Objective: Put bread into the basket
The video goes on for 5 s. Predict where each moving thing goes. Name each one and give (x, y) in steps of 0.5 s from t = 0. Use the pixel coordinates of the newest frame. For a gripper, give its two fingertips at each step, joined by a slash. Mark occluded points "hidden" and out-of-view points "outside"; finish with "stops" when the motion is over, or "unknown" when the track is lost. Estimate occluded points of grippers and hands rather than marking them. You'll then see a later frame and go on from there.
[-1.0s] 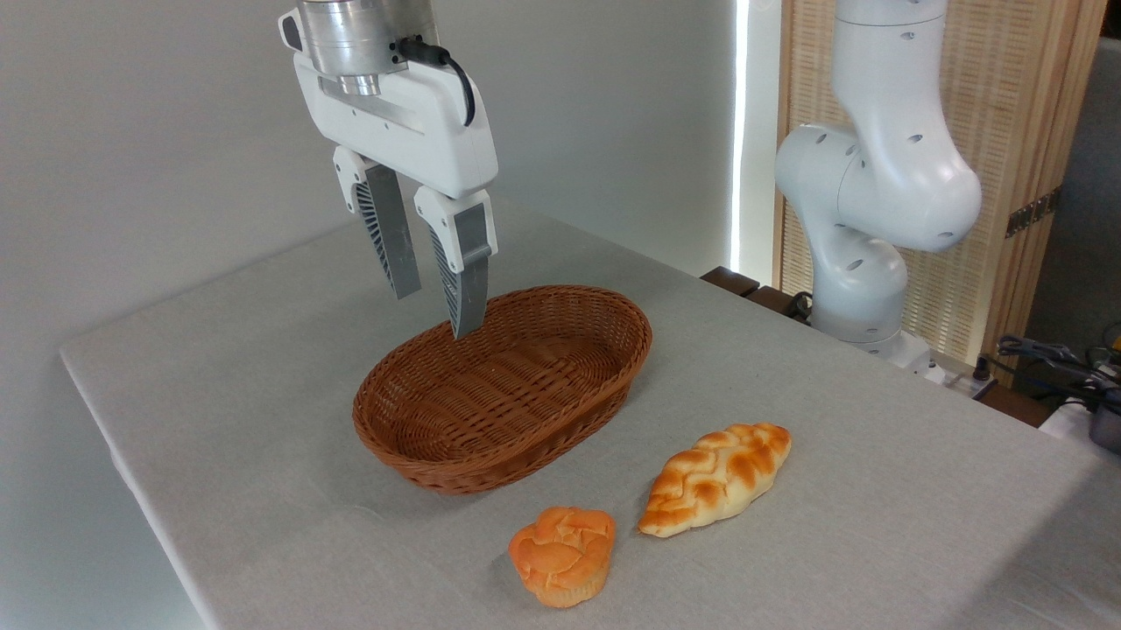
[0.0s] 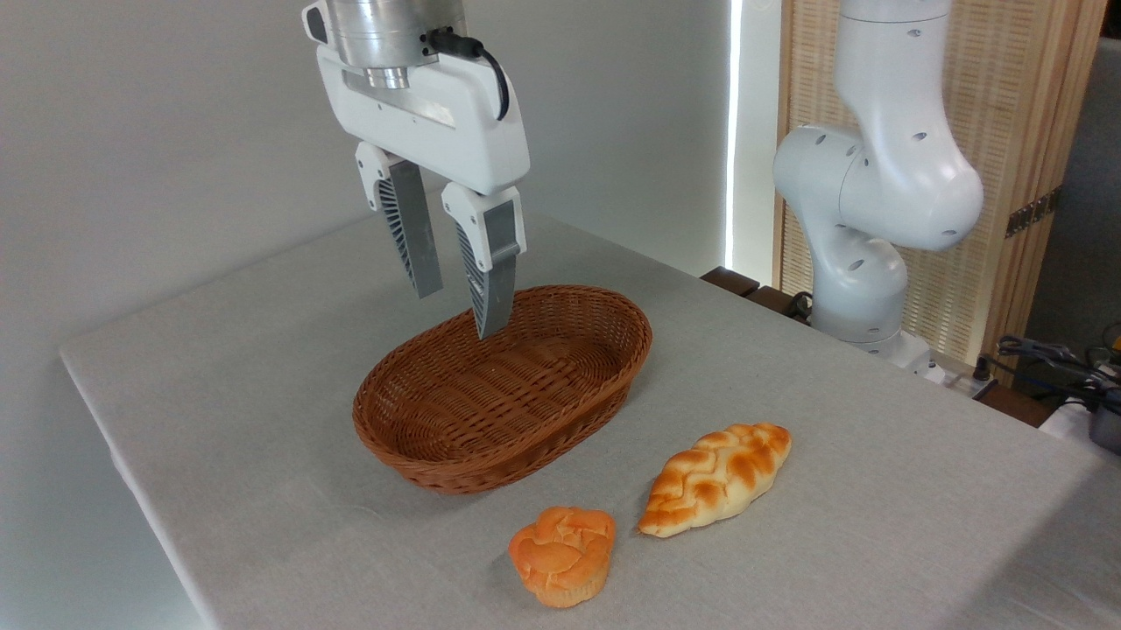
long braided bread: (715, 478) (715, 478) (715, 478) (715, 478) (715, 478) (715, 478) (714, 477) (713, 477) (715, 478) (686, 455) (615, 397)
white gripper with gray fingers: (429, 294)/(492, 334) (550, 304)/(618, 350) (624, 406)/(699, 448) (664, 424)/(737, 473) (677, 432)/(746, 483) (686, 439)/(751, 491) (695, 445)/(758, 496) (695, 445)/(757, 497) (696, 450)/(753, 498) (675, 436)/(719, 471) (616, 378)/(643, 401)

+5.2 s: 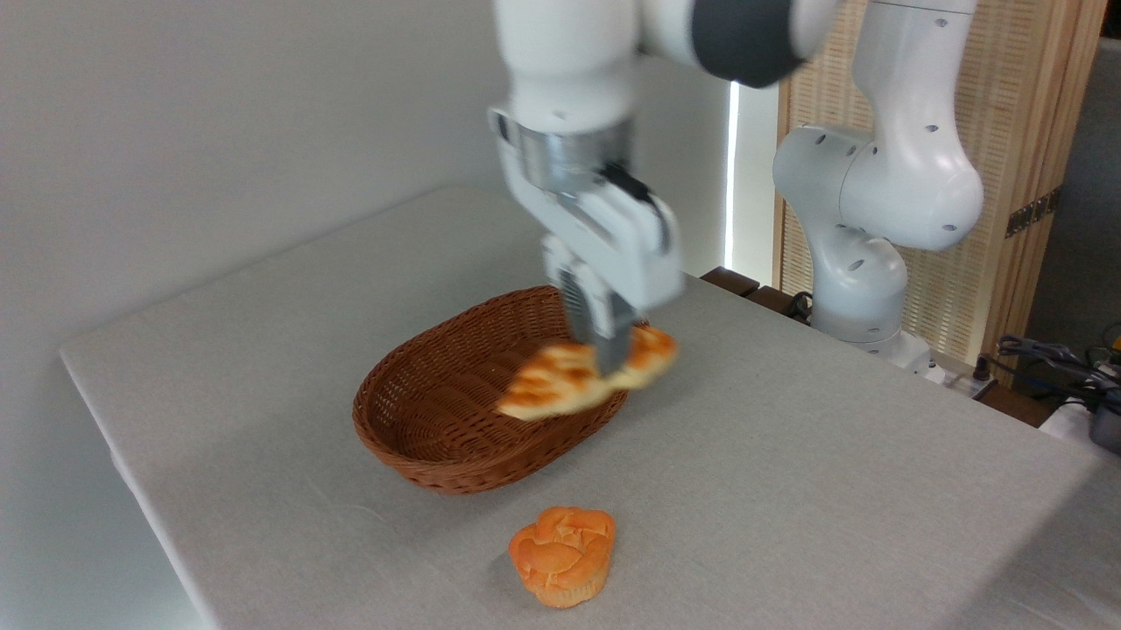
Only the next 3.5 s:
long braided bread: (587, 374) (492, 366) (490, 382) (503, 400) stops
white gripper with gray fingers: (592, 355)/(613, 373) (492, 351)/(513, 367) (486, 364)/(514, 385) (482, 357)/(527, 395) (447, 300)/(500, 342) (413, 250)/(470, 292) (410, 270)/(466, 312) (412, 273)/(468, 315)

